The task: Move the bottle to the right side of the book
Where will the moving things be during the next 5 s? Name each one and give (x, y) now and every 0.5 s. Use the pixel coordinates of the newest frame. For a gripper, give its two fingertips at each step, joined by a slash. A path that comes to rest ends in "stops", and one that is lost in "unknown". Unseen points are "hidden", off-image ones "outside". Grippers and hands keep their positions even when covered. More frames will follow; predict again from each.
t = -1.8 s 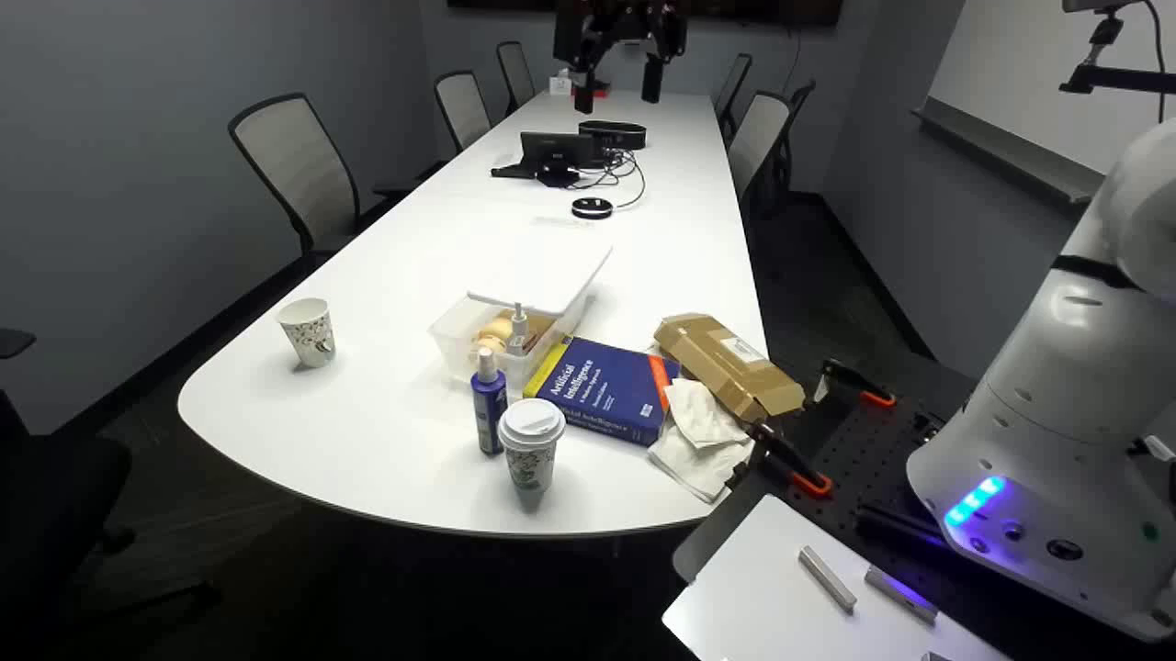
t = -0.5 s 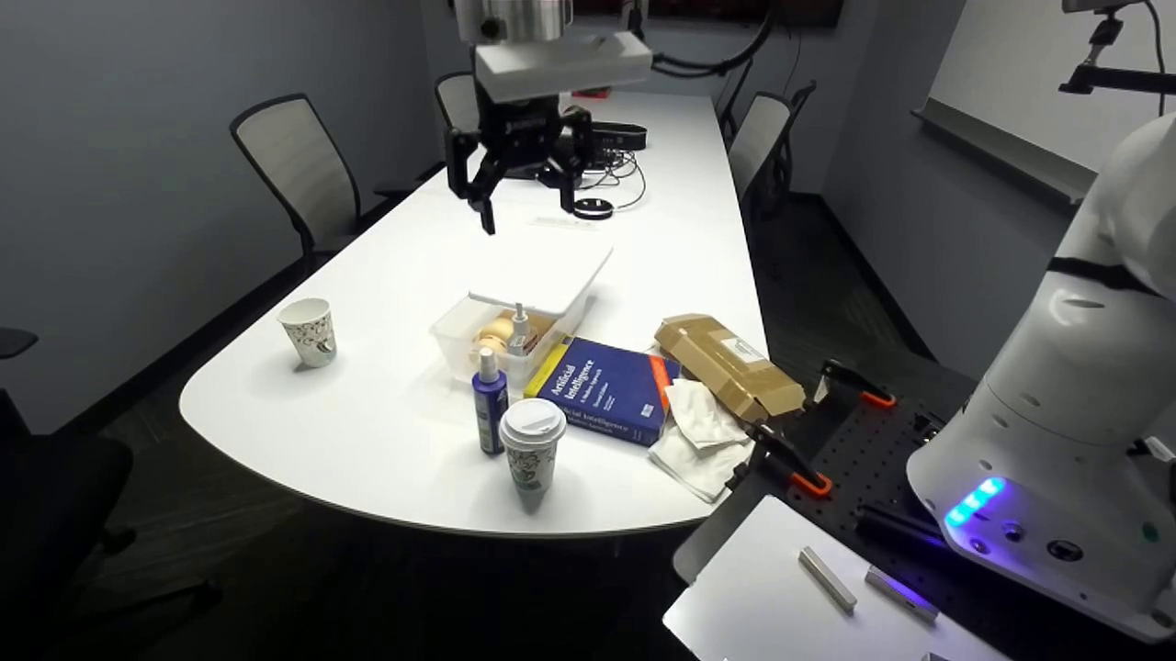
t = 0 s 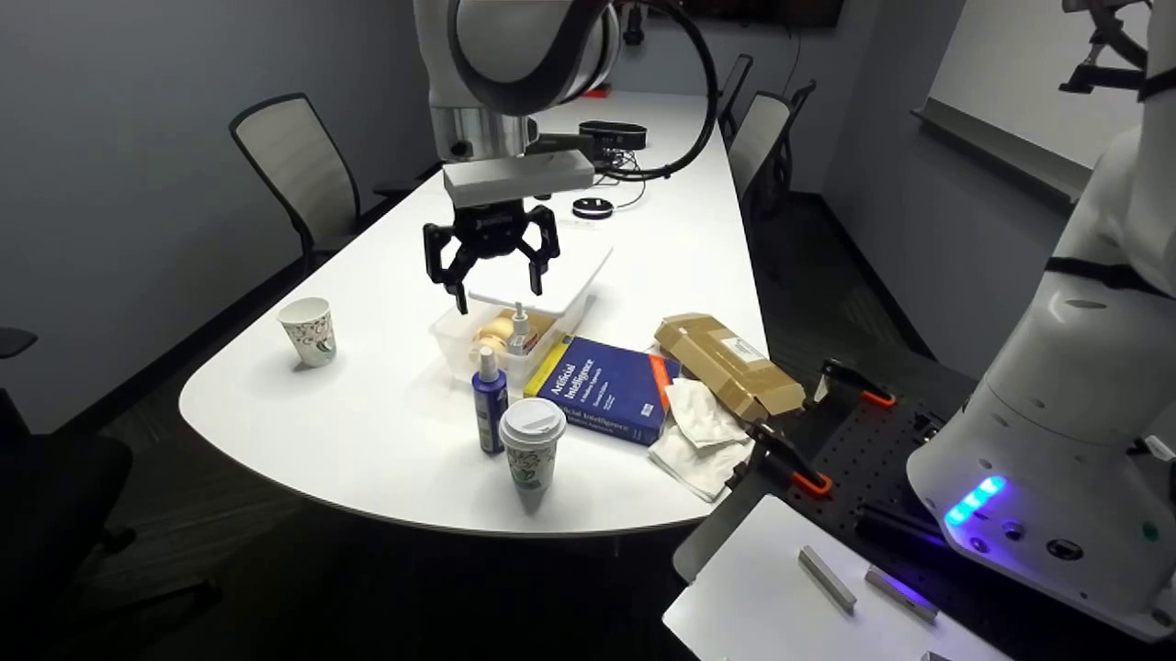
blue spray bottle: (489, 406) (489, 406) (489, 406) (489, 406) (489, 406) (489, 406) (488, 405) (486, 397) (494, 325) (503, 252) (541, 193)
gripper: (531, 291)/(464, 308) (517, 330)/(454, 348) (510, 348)/(452, 366) (509, 359)/(451, 378) (513, 354)/(457, 372) (506, 356)/(462, 370) (493, 365)/(477, 370) (489, 359)/(473, 364) (472, 303)/(455, 307) (493, 216)/(474, 217) (552, 138)/(534, 137)

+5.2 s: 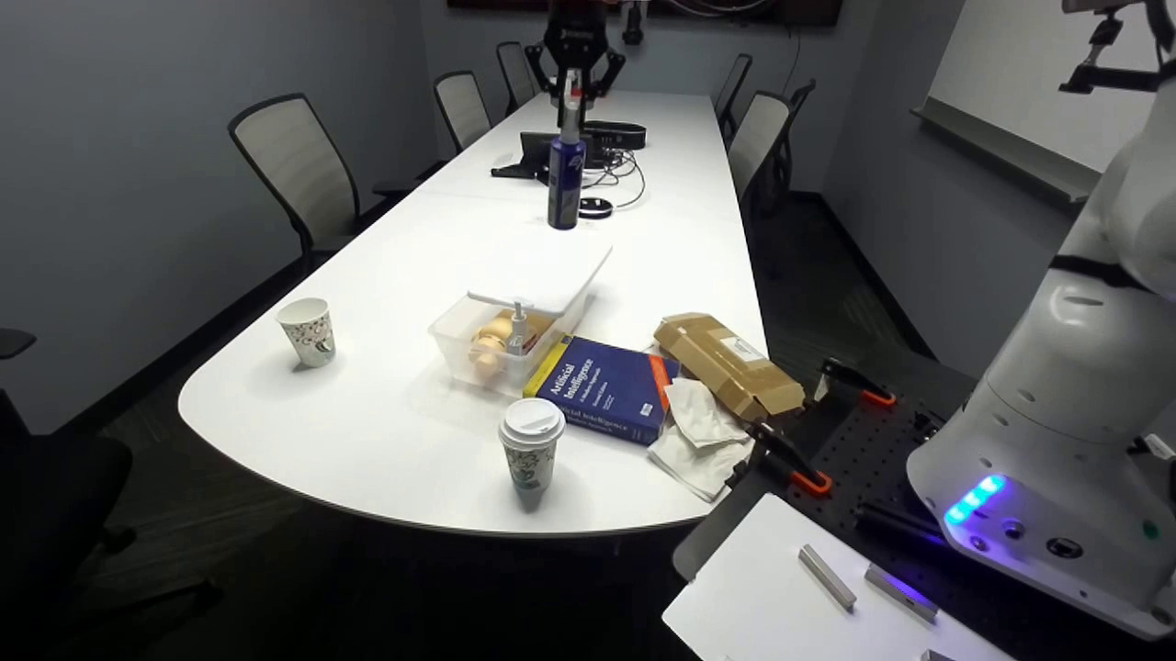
blue spray bottle: (566, 174) (616, 180) (645, 201) (657, 215) (654, 220) (656, 244) (654, 259) (649, 271) (645, 282) stops
gripper: (578, 128)/(561, 126) (627, 136)/(612, 135) (658, 162)/(643, 160) (670, 178)/(657, 175) (669, 179)/(655, 177) (668, 209)/(654, 207) (664, 225)/(652, 223) (661, 239)/(649, 237) (658, 250)/(640, 248) (667, 241)/(628, 237) (663, 227)/(620, 226)

